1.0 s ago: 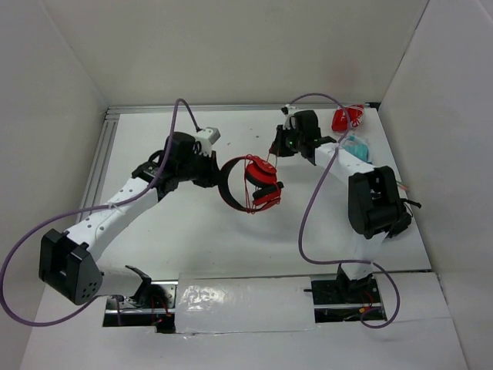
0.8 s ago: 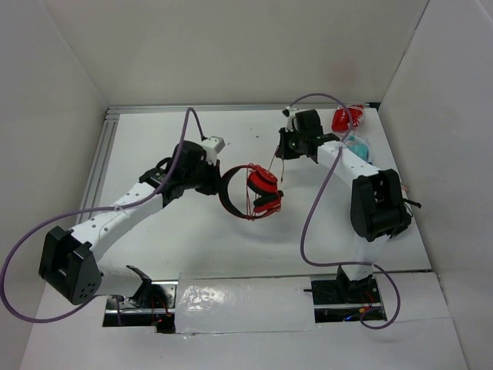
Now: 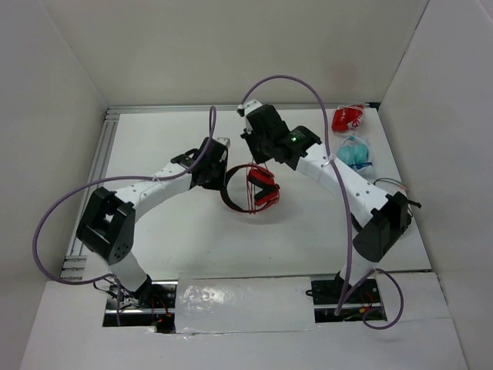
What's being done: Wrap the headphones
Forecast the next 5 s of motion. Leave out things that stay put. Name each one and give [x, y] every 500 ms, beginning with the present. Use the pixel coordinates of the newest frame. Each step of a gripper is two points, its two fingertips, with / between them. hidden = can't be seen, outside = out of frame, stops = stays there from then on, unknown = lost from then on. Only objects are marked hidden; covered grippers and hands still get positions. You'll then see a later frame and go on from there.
red and black headphones with red cable: [250, 188] [241, 185] [234, 184] [232, 181] [229, 178] [224, 176] [237, 179] [270, 182] [310, 180] [313, 179] [313, 182]
robot's left gripper: [222, 188]/[222, 188] [212, 187]/[212, 187] [208, 189]/[208, 189] [206, 188]/[206, 188] [200, 186]/[200, 186] [195, 183]/[195, 183] [205, 187]/[205, 187] [248, 190]/[248, 190] [283, 188]/[283, 188] [286, 188]/[287, 187] [283, 189]/[297, 184]
robot's right gripper: [257, 152]/[257, 152] [248, 172]/[248, 172] [226, 169]/[226, 169] [213, 168]/[213, 168] [205, 159]/[206, 159] [234, 191]/[234, 191] [246, 192]/[246, 192] [283, 203]/[283, 203] [309, 207]/[310, 208] [313, 209]/[314, 209] [315, 211]/[316, 212]

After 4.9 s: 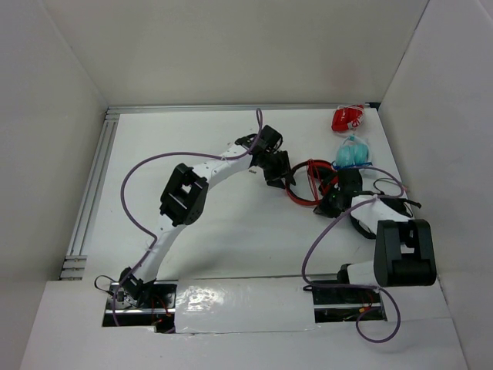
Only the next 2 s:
robot's left gripper: [284, 189]/[295, 184] [281, 187]/[301, 180] [270, 189]/[293, 187] [188, 222]/[212, 216] [168, 239]/[191, 230]
robot's right gripper: [315, 211]/[316, 211] [313, 202]/[324, 209] [320, 186]/[340, 198] [327, 185]/[348, 197] [335, 186]/[356, 200]

